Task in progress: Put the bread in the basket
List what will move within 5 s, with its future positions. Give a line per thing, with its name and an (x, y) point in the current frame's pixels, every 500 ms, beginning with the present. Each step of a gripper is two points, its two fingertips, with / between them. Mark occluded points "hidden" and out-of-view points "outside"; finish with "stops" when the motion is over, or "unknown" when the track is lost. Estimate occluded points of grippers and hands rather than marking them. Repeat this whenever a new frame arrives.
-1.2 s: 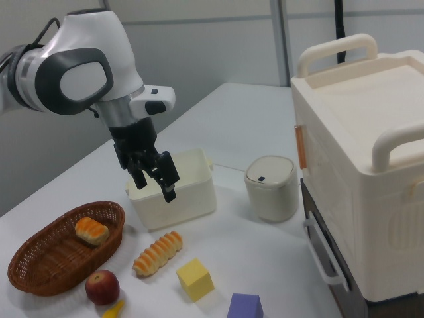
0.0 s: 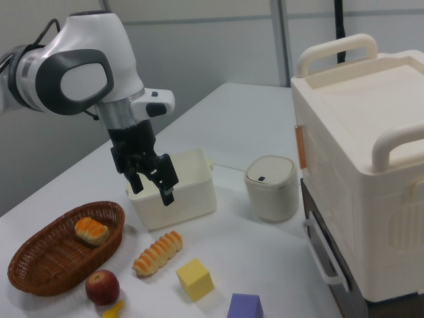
long ridged bread roll: (158, 254) (158, 254) (158, 254) (158, 254) (158, 254) (154, 252) (145, 247) (136, 241) (119, 241) (91, 246) (62, 251)
gripper: (169, 202)/(141, 192) (169, 203)/(140, 193) (174, 205)/(146, 196) (180, 220)/(152, 211) (175, 236)/(150, 228) (171, 252)/(148, 244) (170, 258)/(151, 251) (161, 251)/(152, 248) (118, 236)/(107, 234) (63, 238)/(48, 238) (64, 229)/(38, 230)

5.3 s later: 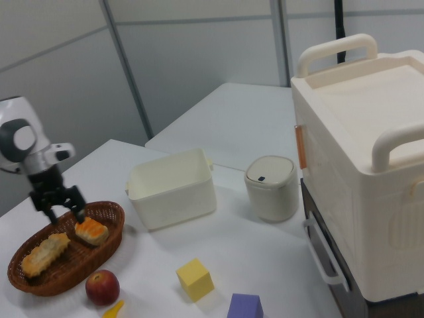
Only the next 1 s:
gripper: (82, 222)/(56, 223) (151, 203)/(125, 200) (191, 196)/(164, 189)

